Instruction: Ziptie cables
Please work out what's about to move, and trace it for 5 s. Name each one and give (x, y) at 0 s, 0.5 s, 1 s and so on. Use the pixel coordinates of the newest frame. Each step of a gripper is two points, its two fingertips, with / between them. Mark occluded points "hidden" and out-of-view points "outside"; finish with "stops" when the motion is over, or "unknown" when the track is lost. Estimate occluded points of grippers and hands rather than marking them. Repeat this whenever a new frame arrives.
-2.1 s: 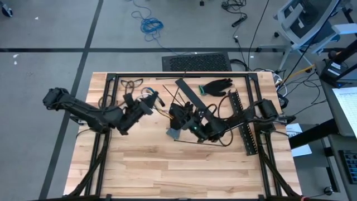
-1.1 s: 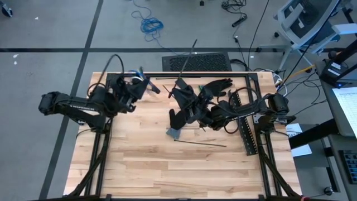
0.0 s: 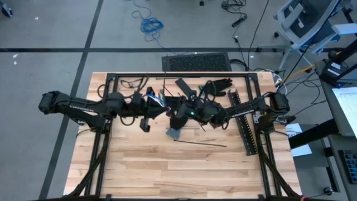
multicolored wire bundle: (158, 101) (155, 93) (148, 91) (145, 90) (159, 88) (165, 89) (168, 89) (169, 89) (166, 100) (152, 101) (147, 97)
looped black zip tie: (165, 84) (166, 87) (175, 79) (184, 71) (185, 71) (184, 71) (187, 70) (182, 73) (187, 102) (196, 135) (206, 152)
robot's left gripper: (169, 106)/(169, 107) (167, 98)/(167, 99) (158, 92)/(158, 93) (152, 80)/(152, 80) (164, 70)/(163, 70) (165, 67)/(164, 67) (168, 70)/(167, 69) (169, 72)/(168, 72) (173, 107)/(172, 108) (162, 110)/(162, 111) (155, 101)/(155, 102)
robot's right gripper: (164, 96)/(164, 96) (168, 98)/(168, 98) (169, 86)/(169, 86) (179, 86)/(179, 86) (179, 87)/(179, 87) (181, 83)/(181, 83) (178, 84)/(178, 84) (178, 83)/(178, 83) (178, 102)/(178, 102) (198, 142)/(198, 142) (191, 155)/(191, 155)

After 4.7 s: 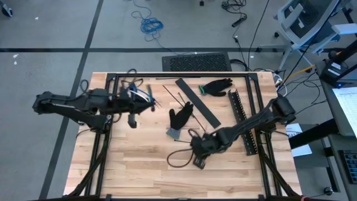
multicolored wire bundle: (143, 96) (149, 98) (154, 100) (156, 102) (155, 101) (152, 99) (148, 98) (150, 100) (156, 102) (156, 100) (156, 97)
looped black zip tie: (199, 146) (210, 156) (208, 152) (208, 152) (206, 152) (207, 154) (210, 136) (206, 115) (200, 101) (195, 88) (191, 76)
black glove with gray cuff: (179, 120) (179, 120) (179, 120) (179, 120) (179, 120) (179, 120) (179, 120) (177, 118) (173, 113) stops
robot's left gripper: (155, 101)/(155, 102) (159, 103)/(159, 104) (163, 107)/(163, 108) (163, 107)/(163, 107) (163, 105)/(163, 106) (163, 103)/(163, 104) (156, 99)/(157, 100) (156, 114)/(156, 115) (167, 104)/(167, 104) (162, 94)/(162, 94) (158, 81)/(157, 80)
robot's right gripper: (195, 155)/(195, 155) (211, 148)/(212, 147) (202, 134)/(207, 131) (205, 134)/(211, 132) (203, 136)/(208, 136) (205, 138)/(205, 138) (205, 132)/(205, 132) (210, 104)/(210, 104) (197, 103)/(197, 103) (195, 87)/(195, 87) (190, 74)/(190, 74)

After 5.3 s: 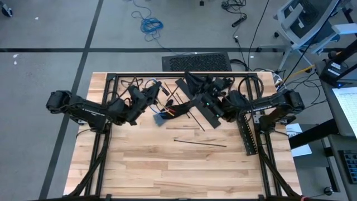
multicolored wire bundle: (157, 97) (156, 96) (156, 96) (157, 96) (165, 99) (168, 101) (171, 104) (168, 103) (167, 105) (160, 109) (159, 119)
looped black zip tie: (187, 70) (188, 70) (189, 70) (191, 68) (190, 68) (189, 68) (187, 69) (182, 75) (179, 87) (175, 105) (174, 119)
robot's left gripper: (161, 82)/(160, 82) (161, 82)/(160, 82) (160, 82)/(159, 81) (160, 82)/(160, 82) (171, 86)/(171, 86) (173, 88)/(173, 87) (173, 88)/(171, 87) (177, 93)/(177, 93) (179, 103)/(179, 103) (173, 110)/(174, 110) (174, 126)/(174, 126)
robot's right gripper: (186, 72)/(186, 72) (185, 71)/(185, 71) (186, 69)/(186, 69) (187, 68)/(187, 68) (186, 67)/(186, 67) (185, 69)/(185, 69) (185, 69)/(185, 69) (180, 75)/(180, 75) (177, 86)/(177, 86) (170, 104)/(170, 104) (169, 110)/(169, 110)

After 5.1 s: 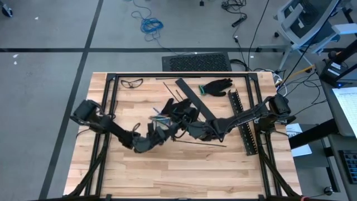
multicolored wire bundle: (160, 121) (161, 119) (160, 119) (161, 118) (161, 117) (162, 113) (163, 110) (165, 107) (168, 106) (172, 107) (177, 113)
looped black zip tie: (175, 122) (173, 132) (171, 132) (170, 131) (171, 130) (172, 122) (174, 115) (176, 109) (178, 105) (180, 100) (182, 94)
robot's left gripper: (175, 130)/(175, 129) (179, 137)/(179, 136) (177, 138)/(177, 138) (176, 140)/(177, 139) (177, 140)/(179, 138) (179, 130)/(180, 128) (182, 117)/(183, 116) (184, 117)/(185, 115) (184, 114)/(184, 112) (187, 117)/(186, 116) (188, 127)/(187, 125)
robot's right gripper: (170, 112)/(170, 112) (171, 119)/(171, 119) (169, 122)/(169, 122) (167, 121)/(167, 121) (169, 120)/(169, 120) (170, 111)/(170, 111) (174, 97)/(174, 97) (175, 95)/(175, 95) (177, 88)/(177, 88) (177, 84)/(177, 84) (177, 82)/(177, 82)

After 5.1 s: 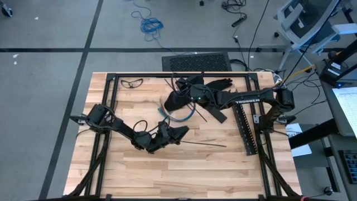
multicolored wire bundle: (178, 114) (176, 115) (175, 115) (174, 118) (174, 121) (175, 124) (176, 127) stops
looped black zip tie: (182, 93) (181, 99) (181, 104) (176, 119) (171, 136) (166, 150) (161, 164) (172, 149) (178, 150) (182, 152) (182, 152)
robot's left gripper: (188, 129)/(187, 127) (167, 117)/(167, 117) (159, 113)/(158, 113) (159, 114)/(158, 113) (158, 113)/(157, 113) (158, 113)/(157, 113) (158, 111)/(157, 112) (157, 111)/(156, 111) (158, 114)/(156, 115) (163, 124)/(163, 126) (164, 124)/(164, 126)
robot's right gripper: (177, 82)/(177, 82) (177, 84)/(177, 84) (182, 101)/(182, 101) (176, 121)/(176, 121) (161, 129)/(161, 129) (166, 151)/(166, 151) (161, 165)/(161, 165) (167, 148)/(167, 148) (161, 151)/(164, 146) (209, 148)/(213, 143) (193, 148)/(195, 142)

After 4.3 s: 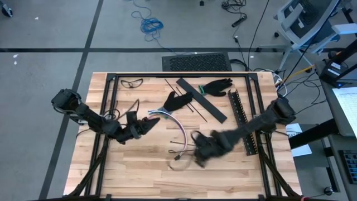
looped black zip tie: (182, 151) (182, 152) (182, 152) (182, 152) (185, 152) (194, 154) (209, 159) (215, 160) (214, 157) stops
robot's left gripper: (160, 119)/(158, 121) (164, 124)/(164, 126) (164, 124)/(164, 126) (164, 124)/(164, 127) (164, 125)/(164, 127) (164, 128)/(165, 130) (169, 146)/(171, 150) (185, 135)/(187, 139) (183, 136)/(187, 139) (179, 133)/(177, 137) (184, 142)/(180, 144)
robot's right gripper: (200, 151)/(203, 146) (193, 150)/(196, 145) (191, 149)/(192, 143) (191, 153)/(192, 147) (191, 146)/(191, 146) (199, 154)/(199, 154) (216, 160)/(216, 160) (220, 163)/(220, 163) (220, 157)/(220, 157) (223, 158)/(223, 158) (222, 160)/(222, 160)

